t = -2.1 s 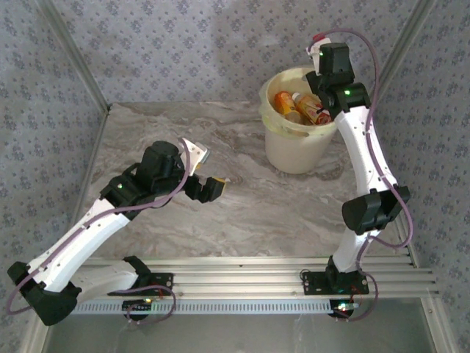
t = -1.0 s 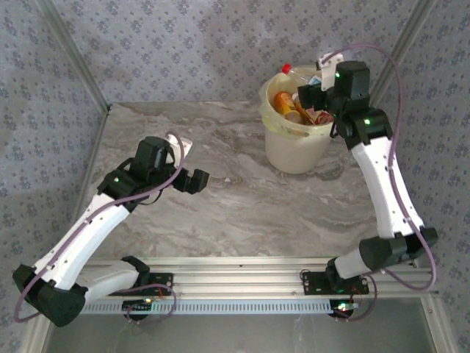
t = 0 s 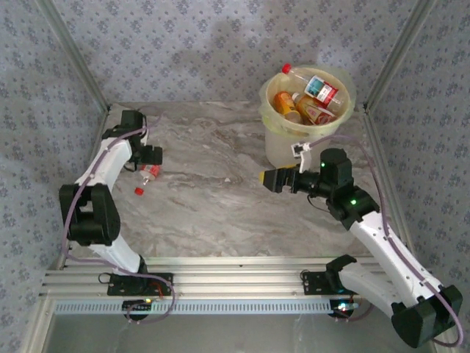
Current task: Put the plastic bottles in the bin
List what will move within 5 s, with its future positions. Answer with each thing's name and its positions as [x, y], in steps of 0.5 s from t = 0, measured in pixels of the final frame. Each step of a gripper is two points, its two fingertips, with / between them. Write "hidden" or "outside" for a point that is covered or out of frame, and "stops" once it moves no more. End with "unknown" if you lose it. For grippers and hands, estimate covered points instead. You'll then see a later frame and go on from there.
clear cola bottle with red label: [152, 167] [152, 167] [153, 166] [175, 167] [211, 168] [242, 168] [254, 170] [274, 156] [294, 122] [314, 88] [314, 91]
robot's left gripper: [130, 160]/[156, 160] [138, 166]/[160, 166] [143, 171]/[160, 171] [157, 166]/[170, 163] [207, 168]/[217, 168] [233, 174]/[241, 175] [239, 178]/[249, 179] [233, 164]/[245, 174] [228, 164]/[240, 178] [227, 167]/[240, 181] [226, 170]/[240, 183]
robot's right gripper: [261, 174]/[277, 170] [257, 178]/[273, 174] [256, 179]/[273, 176] [259, 175]/[275, 177] [248, 156]/[264, 162] [238, 154]/[255, 159] [242, 155]/[253, 158] [276, 142]/[288, 143] [320, 117]/[337, 113] [313, 86]/[326, 77] [303, 81]/[316, 70]

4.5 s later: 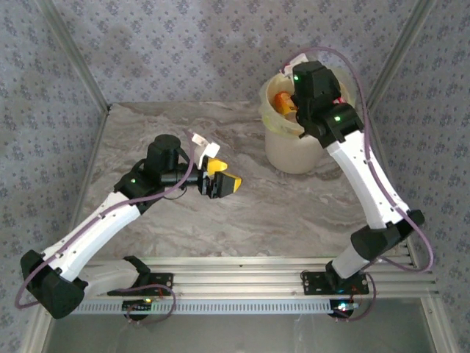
clear cola bottle with red label: [314, 88] [314, 91] [314, 93] [304, 102] stops
robot's left gripper: [227, 167]/[240, 181] [226, 170]/[240, 183] [226, 170]/[240, 183] [225, 169]/[239, 182] [210, 162]/[230, 174] [195, 153]/[219, 165] [162, 157]/[191, 164] [148, 177]/[177, 180] [131, 174]/[158, 171] [133, 175]/[158, 173] [132, 168]/[157, 166]
robot's right gripper: [313, 86]/[327, 78] [304, 81]/[316, 70] [294, 88]/[312, 72] [286, 94]/[308, 77] [285, 103]/[316, 88] [282, 127]/[312, 117] [298, 155]/[329, 148] [320, 171]/[351, 173] [331, 173]/[359, 180] [329, 168]/[356, 175] [324, 171]/[350, 176]

